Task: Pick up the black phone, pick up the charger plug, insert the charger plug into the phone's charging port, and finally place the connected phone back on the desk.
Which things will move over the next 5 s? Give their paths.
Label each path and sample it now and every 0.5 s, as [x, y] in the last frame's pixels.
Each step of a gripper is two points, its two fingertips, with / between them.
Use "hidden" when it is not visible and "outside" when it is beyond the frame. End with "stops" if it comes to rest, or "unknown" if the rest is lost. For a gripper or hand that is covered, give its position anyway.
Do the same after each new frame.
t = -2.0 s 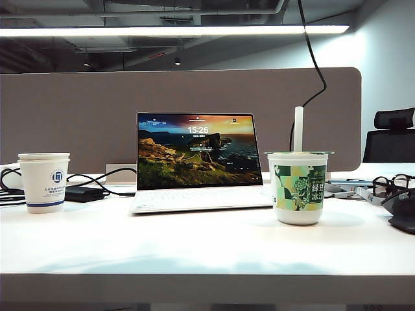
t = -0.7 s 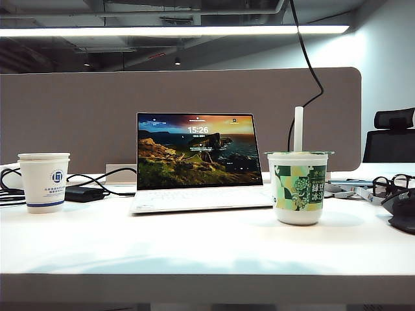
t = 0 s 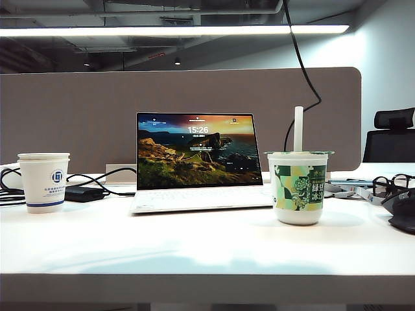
black phone: hidden hidden [178, 132] [185, 196] [185, 210] [181, 221] [179, 226] stops
charger plug on black cable: hidden hidden hidden [218, 161] [213, 185] hidden [213, 203] stops
robot's left gripper: outside [185, 16]/[188, 10] [179, 158]/[183, 154] [197, 202]/[201, 197] [202, 217]/[206, 212] [186, 234]/[215, 201] [161, 213]/[206, 183] [160, 100]/[162, 99] [109, 21]/[112, 20] [74, 9]/[77, 8] [71, 68]/[74, 68]
robot's right gripper: outside outside outside outside outside outside outside outside outside [406, 21]/[406, 21] outside

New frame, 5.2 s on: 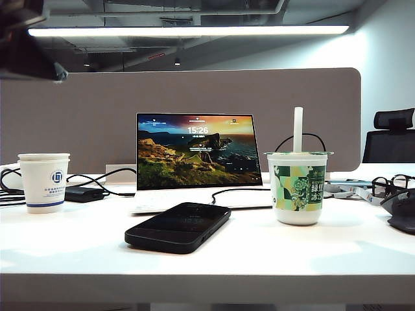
robot's left gripper: [63, 73]/[66, 72] [33, 80]/[35, 80] [4, 54]/[7, 53] outside outside outside stops

